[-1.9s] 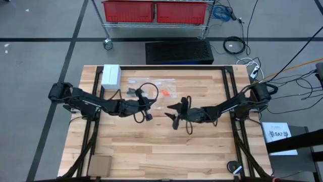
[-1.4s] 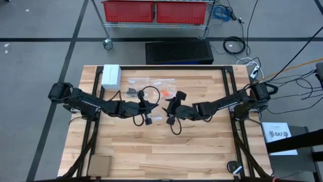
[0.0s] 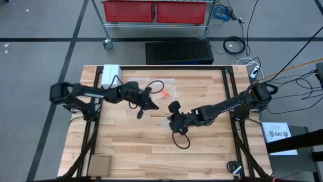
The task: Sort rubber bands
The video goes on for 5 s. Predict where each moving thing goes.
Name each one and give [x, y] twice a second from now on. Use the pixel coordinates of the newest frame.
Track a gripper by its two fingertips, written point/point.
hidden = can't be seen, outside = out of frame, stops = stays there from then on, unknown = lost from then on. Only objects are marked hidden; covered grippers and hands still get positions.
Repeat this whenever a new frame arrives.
clear bag of yellow rubber bands: [169, 122] [170, 125] [171, 128] [171, 129] [171, 129] [172, 128] [173, 121] [172, 117] [175, 111] [170, 114] [170, 114]
robot's left gripper: [159, 107]/[158, 108] [166, 112]/[165, 113] [170, 110]/[169, 111] [175, 110]/[172, 114] [174, 118]/[170, 121] [172, 114]/[172, 114] [172, 110]/[172, 110] [171, 107]/[171, 107] [170, 102]/[170, 102] [161, 108]/[161, 108] [158, 107]/[158, 107]
robot's right gripper: [168, 118]/[168, 118] [168, 126]/[168, 126] [167, 129]/[167, 129] [167, 131]/[167, 131] [167, 131]/[167, 131] [168, 127]/[168, 127] [172, 129]/[172, 124] [176, 129]/[175, 120] [177, 122]/[178, 116] [185, 117]/[186, 114] [169, 115]/[169, 112]

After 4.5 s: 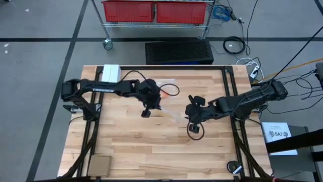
clear bag of yellow rubber bands: [170, 114] [170, 114] [170, 115] [170, 116] [170, 116] [170, 116] [170, 116] [171, 115] [178, 113] [187, 121] [188, 125]
robot's left gripper: [161, 108]/[161, 108] [158, 107]/[158, 107] [158, 108]/[158, 108] [159, 107]/[159, 107] [160, 107]/[160, 107] [161, 107]/[161, 107] [161, 106]/[161, 106] [161, 106]/[161, 106] [167, 106]/[167, 106] [175, 117]/[175, 117] [179, 120]/[179, 120]
robot's right gripper: [185, 117]/[186, 114] [169, 115]/[169, 112] [160, 110]/[162, 105] [161, 108]/[161, 107] [164, 110]/[164, 110] [171, 112]/[171, 112] [179, 116]/[179, 116] [181, 117]/[182, 116] [188, 117]/[190, 111] [197, 118]/[200, 112] [198, 119]/[200, 113]

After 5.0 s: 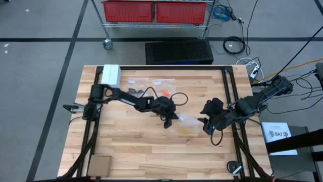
clear bag of yellow rubber bands: [188, 125] [185, 124] [185, 123] [187, 122] [189, 122] [193, 120] [199, 117] [201, 115] stops
clear bag of orange rubber bands: [165, 89] [165, 89] [165, 89] [165, 97] [165, 102] [165, 103] [166, 106] [167, 112] stops
clear bag of black rubber bands: [138, 88] [138, 88] [138, 88] [138, 88] [138, 88] [138, 88] [138, 88] [138, 88] [138, 88] [138, 91] [139, 109]
robot's left gripper: [179, 120]/[179, 120] [181, 108]/[181, 111] [167, 95]/[168, 97] [166, 102]/[166, 102] [168, 109]/[168, 109] [165, 104]/[165, 104] [165, 107]/[165, 107] [169, 116]/[169, 116] [153, 94]/[153, 94] [136, 90]/[136, 90] [137, 108]/[137, 108]
robot's right gripper: [198, 119]/[200, 113] [193, 116]/[196, 112] [190, 125]/[190, 125] [203, 121]/[203, 121] [194, 120]/[194, 120] [195, 124]/[195, 124] [207, 118]/[207, 118] [203, 114]/[203, 114] [200, 114]/[200, 114] [197, 114]/[197, 114] [197, 116]/[197, 116]

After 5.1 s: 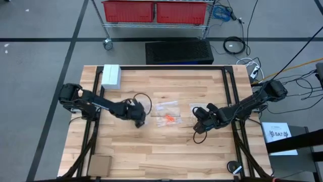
robot's left gripper: [138, 112]/[138, 112] [141, 107]/[141, 107] [142, 104]/[142, 104] [137, 105]/[137, 105] [135, 106]/[135, 106] [151, 111]/[151, 111] [160, 118]/[160, 118] [160, 121]/[160, 121] [158, 119]/[158, 119] [154, 113]/[154, 113] [137, 104]/[137, 104]
robot's right gripper: [197, 117]/[197, 117] [179, 115]/[179, 115] [172, 108]/[172, 108] [175, 108]/[175, 108] [176, 110]/[176, 110] [182, 109]/[182, 109] [195, 116]/[195, 116] [199, 119]/[199, 119] [198, 119]/[198, 119] [187, 119]/[187, 119] [197, 106]/[197, 106]

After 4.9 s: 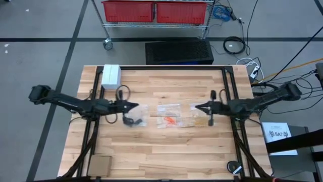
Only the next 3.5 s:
robot's left gripper: [141, 106]/[141, 106] [130, 102]/[130, 102] [126, 98]/[126, 98] [128, 101]/[128, 101] [128, 98]/[128, 99] stops
robot's right gripper: [193, 107]/[193, 107] [204, 103]/[204, 103] [203, 98]/[203, 98] stops

